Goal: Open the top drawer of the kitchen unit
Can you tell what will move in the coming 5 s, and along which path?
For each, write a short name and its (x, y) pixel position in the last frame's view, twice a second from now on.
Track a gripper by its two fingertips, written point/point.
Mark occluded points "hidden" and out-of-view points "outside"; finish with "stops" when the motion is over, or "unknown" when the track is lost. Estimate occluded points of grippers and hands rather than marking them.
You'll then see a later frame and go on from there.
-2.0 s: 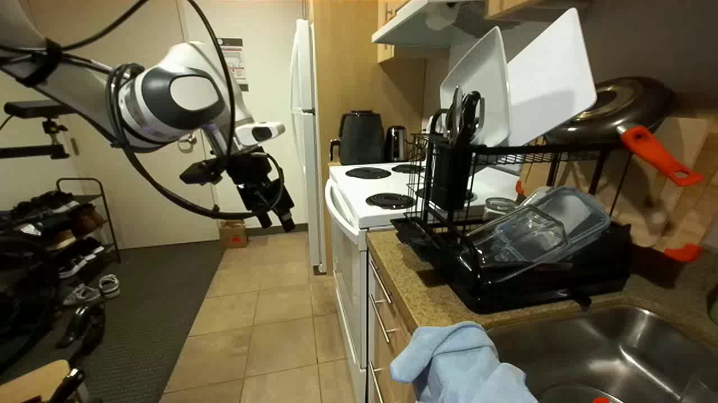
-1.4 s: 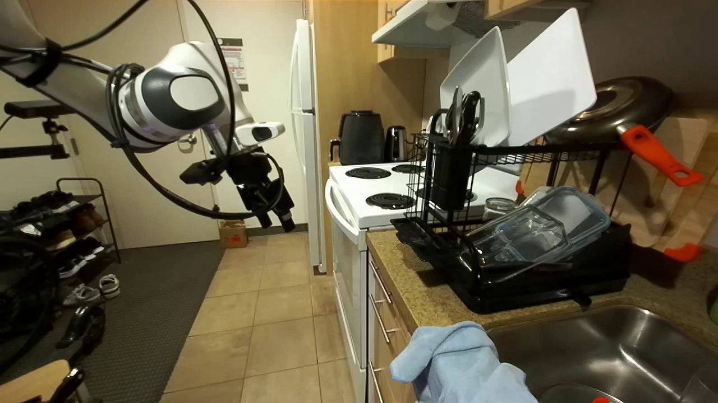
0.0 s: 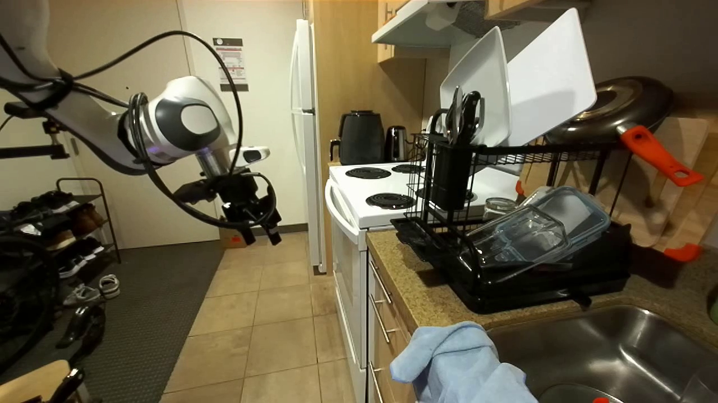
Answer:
gripper: (276, 244)/(253, 244) (293, 250)/(270, 258) (319, 249)/(298, 261) (339, 248)/(321, 265) (349, 256)/(333, 275) (354, 267)/(343, 288) (362, 274)/(354, 295) (369, 274)/(364, 295) (376, 276)/(373, 297) stops

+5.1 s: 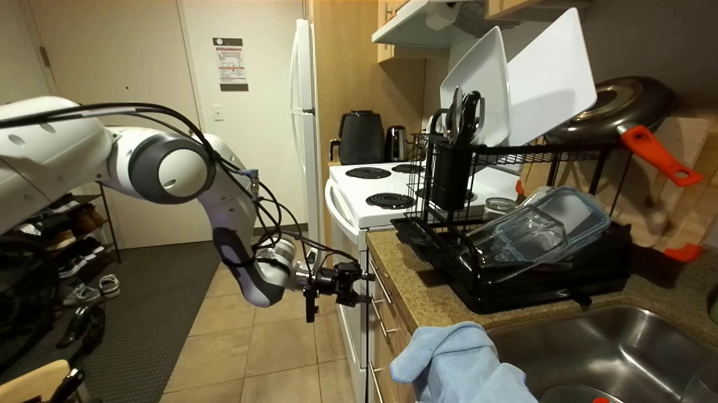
wood-fronted drawer with metal handle: (387, 293) (387, 293) (387, 293) (387, 293) (387, 293) (386, 293) (384, 293) (378, 294) (369, 296) (360, 297) (352, 299)
gripper: (375, 279)/(372, 299) (384, 272)/(383, 291) (389, 275)/(389, 289) (390, 277)/(390, 281) (390, 277)/(390, 279) (384, 275)/(384, 277) (372, 277)/(372, 279) (371, 277)/(371, 279) (356, 279)/(355, 282) (325, 286)/(323, 288) (306, 292)/(303, 298)

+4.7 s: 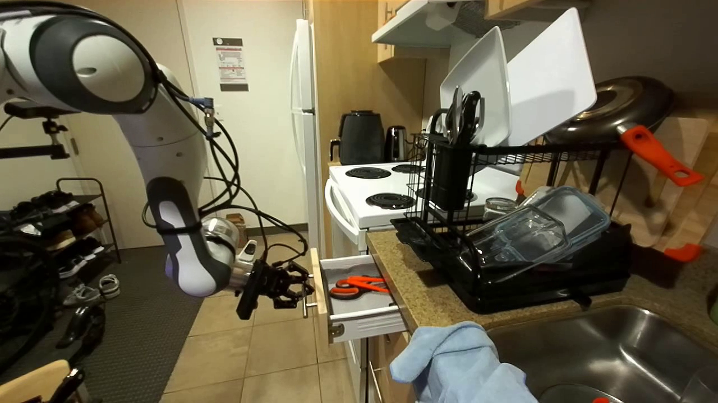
gripper: (315, 289)/(314, 292) (300, 292)/(293, 306) (294, 289)/(276, 316) (295, 277)/(273, 306) (305, 276)/(278, 302) (304, 289)/(271, 306) (306, 268)/(272, 276) (327, 250)/(295, 253) (333, 266)/(307, 264) (345, 282)/(325, 277) (339, 286)/(320, 281)

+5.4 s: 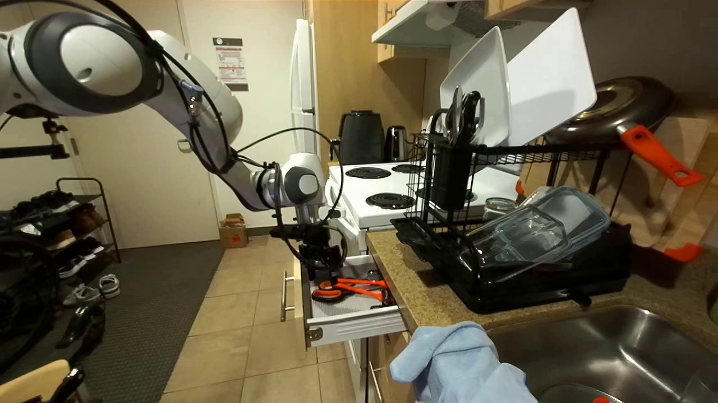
wood-fronted drawer with metal handle: (346, 300) (342, 301) (335, 302) stops
gripper: (334, 286)/(314, 281) (328, 285)/(303, 283) (321, 288)/(292, 288) (313, 291)/(280, 295) (312, 293)/(276, 299) (325, 283)/(293, 291) (341, 270)/(310, 279) (339, 267)/(307, 273) (338, 263)/(304, 268) (332, 258)/(296, 260) (319, 258)/(282, 260)

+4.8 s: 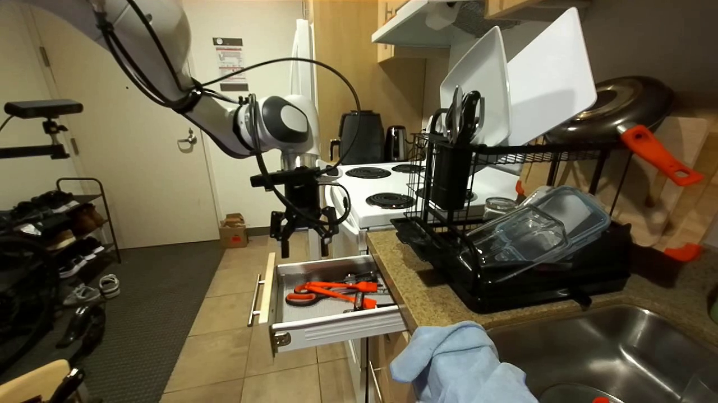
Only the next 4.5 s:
gripper: (324, 257)/(288, 259) (318, 259)/(280, 260) (312, 261)/(274, 261) (285, 252)/(250, 245) (269, 240)/(236, 232) (264, 240)/(234, 233) (258, 239)/(233, 229) stops

